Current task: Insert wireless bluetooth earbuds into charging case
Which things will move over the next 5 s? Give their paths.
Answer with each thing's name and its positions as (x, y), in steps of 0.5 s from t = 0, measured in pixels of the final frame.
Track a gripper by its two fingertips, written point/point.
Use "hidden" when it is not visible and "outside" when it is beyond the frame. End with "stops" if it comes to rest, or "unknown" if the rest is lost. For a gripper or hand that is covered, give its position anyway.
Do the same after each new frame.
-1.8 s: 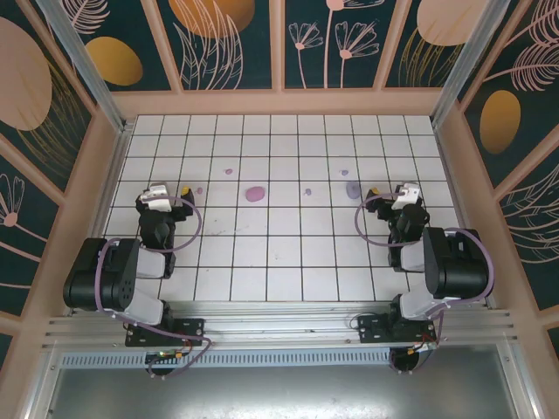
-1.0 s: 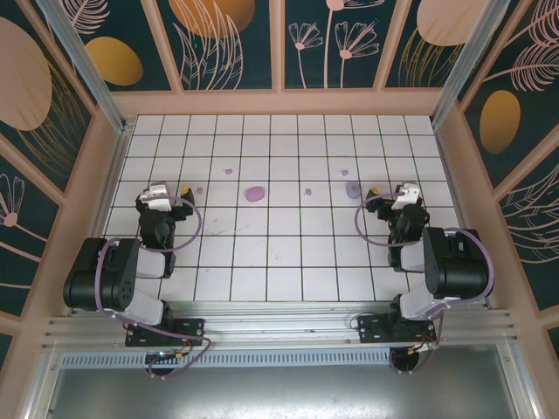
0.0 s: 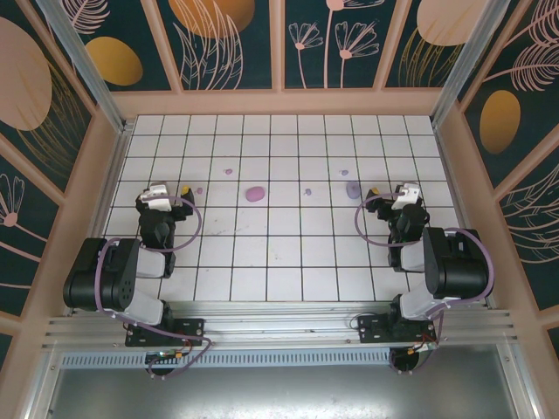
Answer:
pink charging case: (255, 194) (255, 194) (255, 194) (255, 194) (256, 195) (257, 196) (258, 192) (260, 187) (262, 187) (275, 185) (291, 163)
robot's left gripper: (152, 191)/(183, 186) (163, 159)/(195, 165) (219, 174)/(240, 189) (237, 184)/(251, 199) (244, 188)/(256, 202) (249, 197)/(253, 202) (254, 183)/(258, 188) (257, 189)/(261, 194) (258, 190)/(262, 195) (255, 181)/(266, 194) (259, 163)/(273, 175)
robot's right gripper: (376, 189)/(406, 191) (377, 166)/(408, 170) (313, 162)/(340, 161) (288, 178)/(315, 174) (290, 177)/(315, 175) (299, 176)/(320, 178) (274, 183)/(291, 184) (268, 187)/(283, 191) (266, 180)/(274, 184) (269, 178)/(272, 180) (296, 158)/(296, 162)

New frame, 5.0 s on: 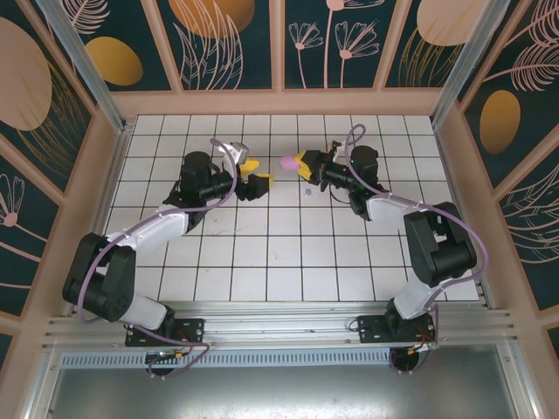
pink charging case: (291, 163) (286, 158) (281, 155) (278, 157) (277, 158) (277, 156) (272, 155) (263, 161) (259, 171) stops
robot's left gripper: (259, 163)/(273, 175) (269, 159)/(278, 172) (273, 153)/(279, 163) (275, 155)/(281, 166) (275, 156)/(281, 167) (276, 157)/(279, 163) (274, 157)/(276, 162) (261, 163)/(263, 169) (257, 176)/(259, 181) stops
robot's right gripper: (296, 157)/(296, 162) (288, 153)/(288, 158) (288, 149)/(288, 153) (284, 151)/(284, 156) (283, 153)/(283, 158) (283, 151)/(283, 155) (283, 148)/(285, 160) (283, 154)/(295, 146) (263, 175)/(275, 161) (258, 179)/(270, 164) (259, 177)/(270, 163)

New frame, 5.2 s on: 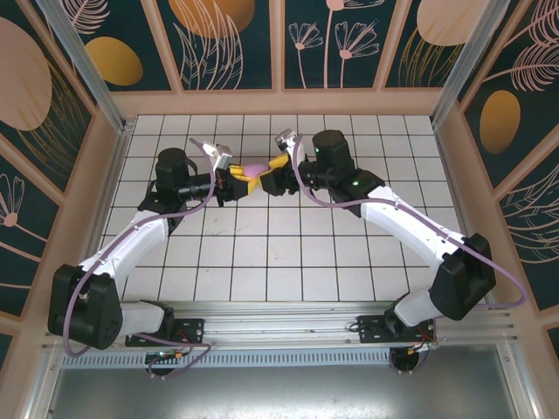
pink charging case: (255, 171) (253, 169) (243, 169) (228, 172) (213, 174) (198, 176) (197, 179) (196, 181) (196, 182) (206, 183) (224, 185)
robot's left gripper: (254, 175)/(256, 180) (252, 179)/(255, 184) (241, 178)/(245, 183) (221, 179)/(226, 183) (202, 179)/(209, 181) (197, 186)/(204, 188) (196, 188)/(203, 191) (195, 190)/(202, 193) (194, 192)/(201, 195) (194, 192)/(201, 195) (205, 194)/(212, 197)
robot's right gripper: (258, 175)/(270, 161) (257, 160)/(271, 148) (264, 153)/(277, 144) (262, 143)/(273, 145) (222, 165)/(229, 167) (208, 178)/(213, 179) (195, 183)/(205, 183) (193, 186)/(203, 184) (195, 190)/(201, 189) (210, 191)/(214, 190) (261, 195)/(264, 195)

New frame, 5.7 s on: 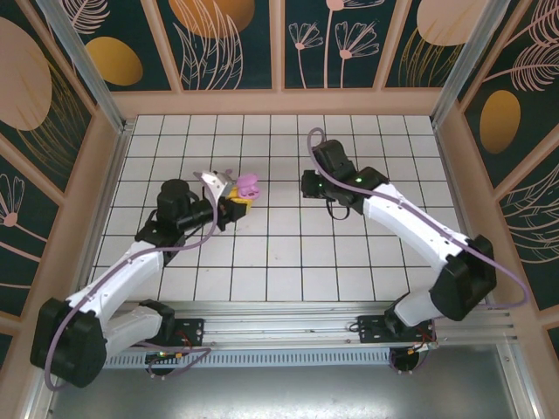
pink charging case: (248, 187) (260, 179) (263, 177) (264, 178) (264, 178) (264, 178) (265, 178) (263, 178) (261, 177) (252, 177) (232, 178)
pink earbud: hidden hidden (281, 183) (268, 182) hidden hidden hidden hidden (264, 178) (258, 178) (239, 180)
robot's left gripper: (245, 194)/(250, 199) (259, 183)/(263, 189) (261, 183)/(265, 189) (261, 183)/(265, 189) (261, 183)/(266, 189) (261, 183)/(266, 189) (261, 184)/(266, 190) (261, 184)/(266, 190) (260, 183)/(264, 188) (253, 182)/(259, 187) (224, 185)/(231, 188)
robot's right gripper: (306, 181)/(309, 181) (307, 176)/(310, 176) (276, 175)/(278, 175) (267, 177)/(270, 176) (264, 177)/(266, 177) (262, 179)/(266, 178) (258, 179)/(264, 178) (256, 179)/(264, 178) (257, 176)/(265, 175) (278, 164)/(284, 164) (270, 159)/(276, 160)

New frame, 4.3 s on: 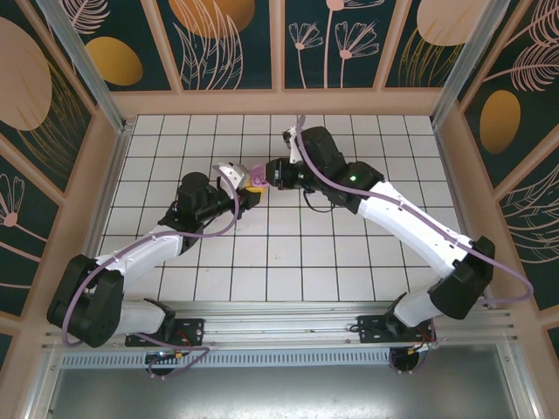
pink charging case: (260, 176) (239, 177) (220, 180) (215, 183) stops
pink earbud: (265, 178) (247, 179) (226, 182) (221, 185) stops
robot's left gripper: (258, 182)/(263, 187) (237, 183)/(243, 187) (217, 189)/(224, 192) (212, 192)/(218, 194) stops
robot's right gripper: (266, 168)/(273, 168) (282, 159)/(288, 160) (247, 151)/(252, 152) (233, 168)/(238, 170) (228, 165)/(236, 167) (224, 164)/(231, 165) (221, 167)/(228, 167) (218, 170)/(225, 168) (223, 172)/(226, 171) (248, 195)/(251, 194) (266, 218)/(272, 214)

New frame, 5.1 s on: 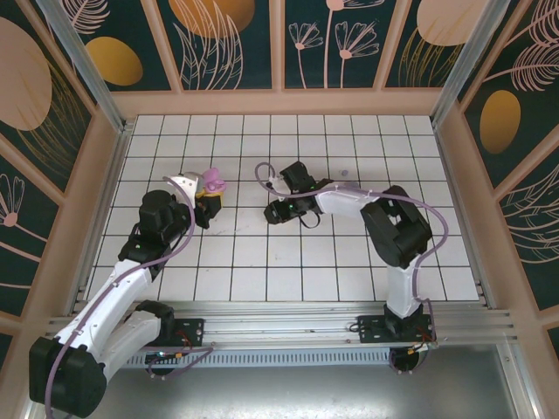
pink charging case: (214, 182) (216, 181) (217, 181) (217, 181) (217, 181) (218, 184) (218, 185) (220, 185) (232, 187) (253, 188) (257, 187)
pink earbud: (220, 183) (222, 182) (223, 182) (223, 182) (223, 182) (224, 185) (224, 187) (227, 187) (239, 190) (259, 191) (263, 190)
robot's left gripper: (211, 190)/(218, 192) (213, 189)/(220, 192) (215, 190)/(221, 192) (214, 189)/(221, 191) (214, 189)/(221, 191) (215, 191)/(222, 194) (216, 194)/(222, 196) (216, 194)/(222, 196) (231, 197)/(236, 200) (254, 195)/(259, 201) (255, 194)/(259, 199)
robot's right gripper: (267, 216)/(274, 212) (271, 213)/(275, 213) (263, 224)/(263, 224) (271, 218)/(271, 218) (268, 204)/(268, 204) (264, 208)/(271, 210) (263, 210)/(269, 211) (262, 209)/(265, 209) (278, 172)/(281, 172) (277, 172)/(279, 171) (265, 182)/(266, 181)

